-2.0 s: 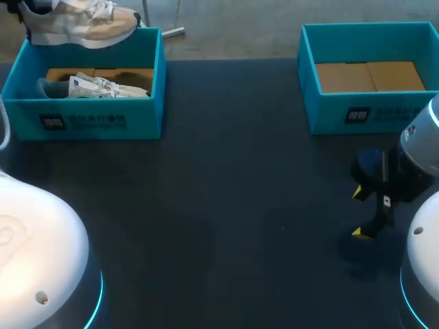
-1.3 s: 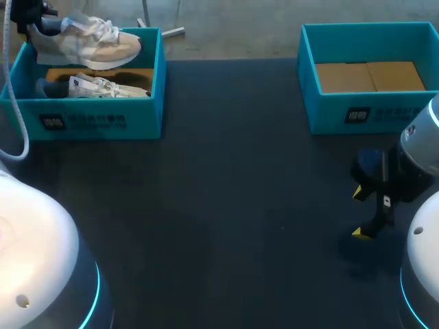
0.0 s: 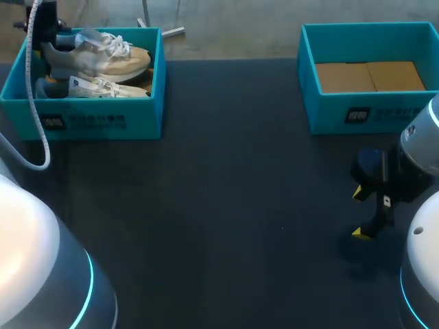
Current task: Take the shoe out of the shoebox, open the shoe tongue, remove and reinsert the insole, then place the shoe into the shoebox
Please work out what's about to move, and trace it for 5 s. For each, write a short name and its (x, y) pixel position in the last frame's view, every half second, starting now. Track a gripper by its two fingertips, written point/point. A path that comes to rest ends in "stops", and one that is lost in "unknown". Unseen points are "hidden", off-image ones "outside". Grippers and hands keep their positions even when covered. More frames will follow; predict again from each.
beige and white sneaker: (96, 58) (98, 62) (100, 66) (100, 68) stops
robot's left gripper: (48, 57)/(42, 57) (53, 62)/(47, 61) (54, 65)/(48, 65) (54, 69)/(48, 68) (60, 66)/(44, 65) (66, 49)/(35, 49) (53, 34)/(20, 35) (45, 41)/(10, 41) (44, 43)/(9, 44) (42, 63)/(8, 61) (50, 85)/(16, 83)

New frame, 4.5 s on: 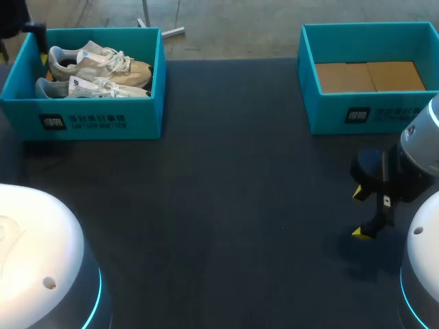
white sneaker with black logo: (93, 96) (93, 96) (93, 96) (93, 96) (93, 96) (93, 96) (93, 95) (93, 95) (86, 80) (80, 65) (74, 49)
robot's left gripper: (42, 63)/(8, 61) (50, 85)/(16, 83) (55, 93)/(22, 91) (55, 101)/(29, 100) (52, 104)/(30, 104) (52, 107)/(32, 106) (45, 107)/(38, 106) (44, 104)/(37, 103) (41, 95)/(34, 95) (32, 77)/(25, 77) (20, 57)/(13, 57)

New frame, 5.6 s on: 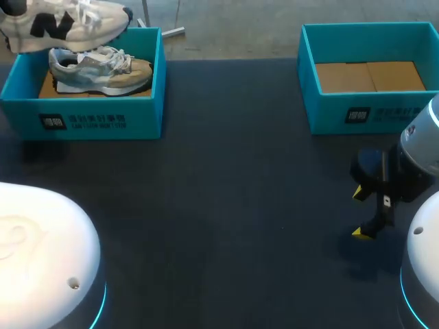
white sneaker with black logo: (67, 25) (78, 27) (96, 66) (134, 123) (164, 162) (193, 194) (215, 213) (230, 224) (238, 227) (246, 231) (247, 231)
robot's left gripper: (4, 27)/outside (13, 31)/(5, 30) (31, 73)/(22, 72) (65, 124)/(56, 123) (95, 161)/(86, 160) (125, 190)/(117, 189) (149, 209)/(141, 208) (168, 225)/(160, 224) (178, 227)/(171, 227) (183, 227)/(175, 226) (184, 228)/(176, 227)

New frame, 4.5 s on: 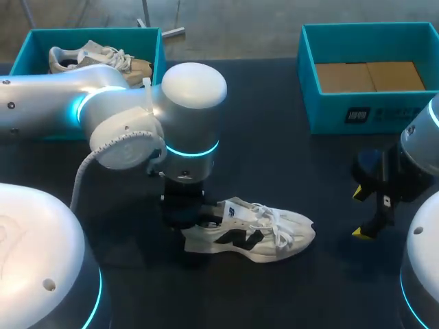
robot's left gripper: (183, 227)/(175, 226) (184, 228)/(176, 227) (199, 229)/(171, 225) (198, 217)/(158, 217) (176, 200)/(135, 207) (145, 184)/(105, 202) (128, 180)/(94, 206) (125, 177)/(98, 205) (132, 191)/(115, 218) (146, 201)/(133, 229) (140, 203)/(128, 231)

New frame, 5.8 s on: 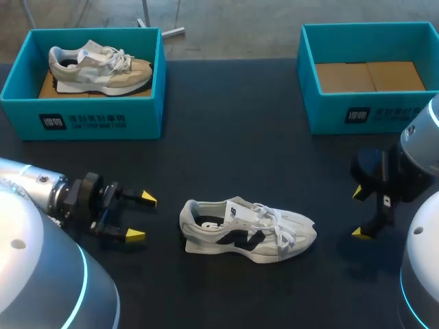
robot's left gripper: (156, 205)/(145, 234) (170, 207)/(162, 236) (171, 209)/(163, 238) (182, 211)/(176, 240) (188, 211)/(182, 240) (194, 213)/(187, 243) (200, 214)/(193, 245) (206, 214)/(200, 245) (211, 216)/(206, 246) stops

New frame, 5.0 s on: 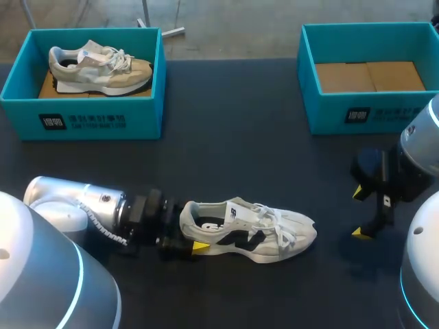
robot's right gripper: (357, 235)/(358, 201) (357, 235)/(358, 201) (340, 205)/(357, 181) (316, 200)/(351, 185) (286, 204)/(327, 198) (252, 202)/(294, 203) (231, 199)/(273, 198) (220, 211)/(261, 208) (217, 218)/(256, 212) (229, 222)/(266, 212) (236, 227)/(272, 213)

